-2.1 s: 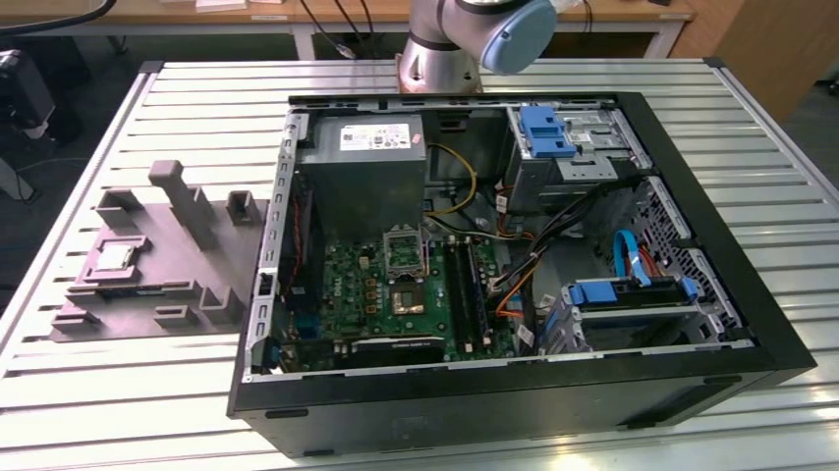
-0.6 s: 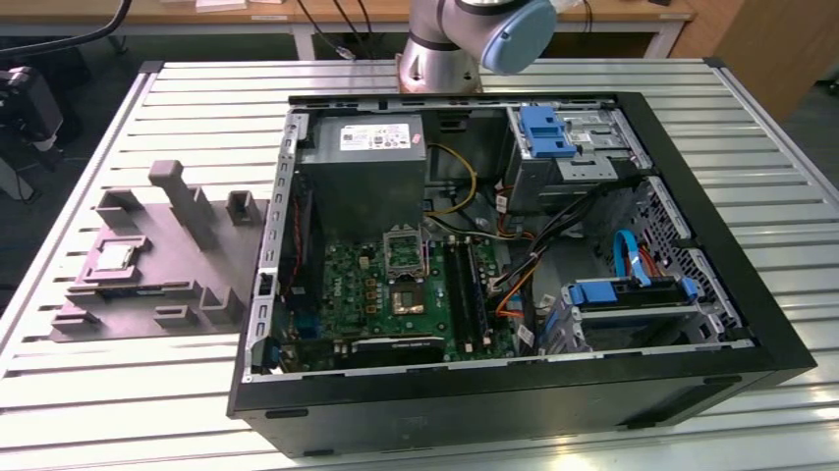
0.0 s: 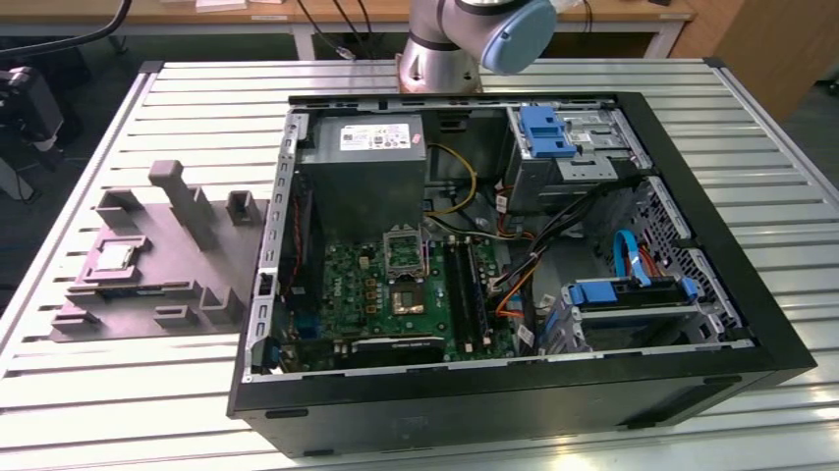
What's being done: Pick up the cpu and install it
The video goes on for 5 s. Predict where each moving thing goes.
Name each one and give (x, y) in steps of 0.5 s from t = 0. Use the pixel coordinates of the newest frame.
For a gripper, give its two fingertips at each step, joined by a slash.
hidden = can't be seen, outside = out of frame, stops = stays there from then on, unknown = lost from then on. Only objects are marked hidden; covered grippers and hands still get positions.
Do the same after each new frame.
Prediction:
gripper: (55, 175)/outside (57, 177)/outside (59, 179)/(1, 182) (60, 181)/(3, 183) (61, 182)/(4, 184) (62, 183)/(5, 185) (63, 184)/(6, 186) (64, 185)/(7, 187) stops

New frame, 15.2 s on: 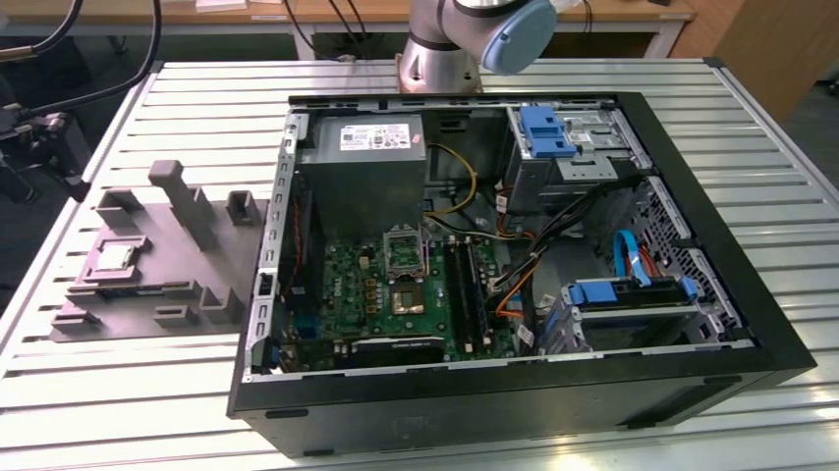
gripper: (83, 206)/(29, 208) (83, 206)/(30, 209) (84, 207)/(31, 209) (84, 207)/(31, 210) (85, 207)/(31, 210) (86, 209)/(34, 212) (91, 213)/(39, 215) (95, 217)/(44, 219) (100, 223)/(49, 225) (103, 230)/(54, 232) (106, 235)/(57, 237)

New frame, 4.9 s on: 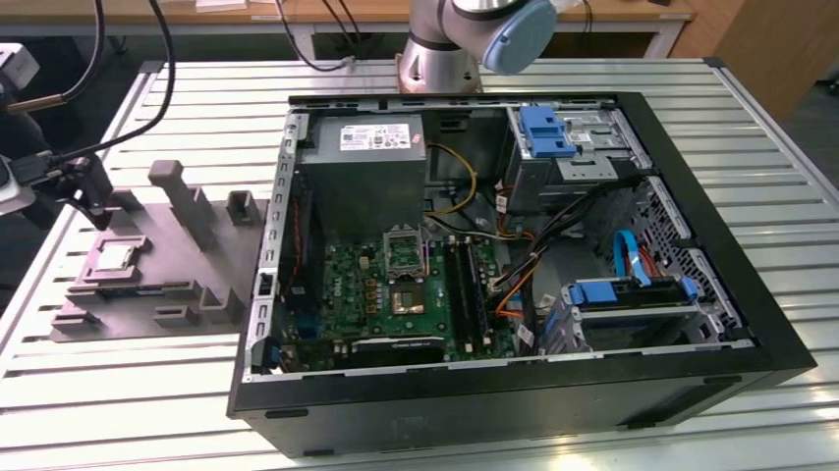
gripper: (106, 234)/(56, 236) (108, 237)/(59, 240) (108, 238)/(60, 240) (108, 238)/(61, 240) (106, 239)/(64, 241) (106, 239)/(64, 241) (106, 239)/(64, 241) (107, 240)/(66, 242) (110, 244)/(69, 246) (114, 248)/(73, 250) (117, 251)/(77, 253)

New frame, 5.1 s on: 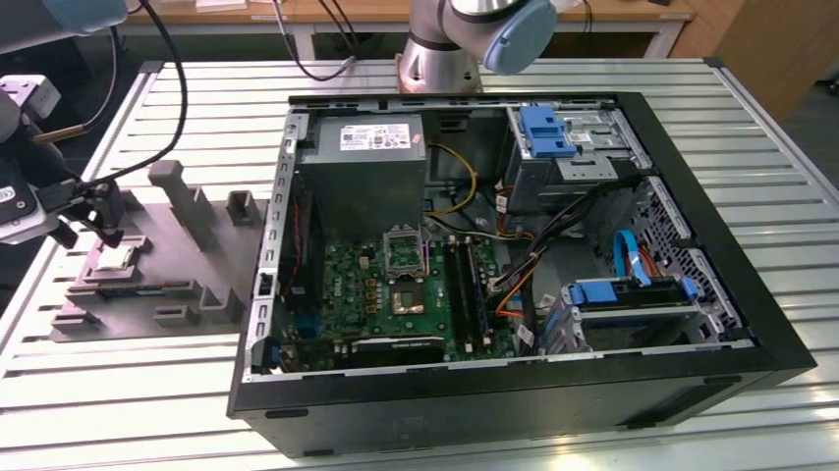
gripper: (118, 252)/(78, 254) (119, 252)/(80, 254) (122, 253)/(82, 255) (125, 256)/(86, 258) (127, 258)/(88, 260) (129, 260)/(91, 262) (131, 262)/(93, 264) stops

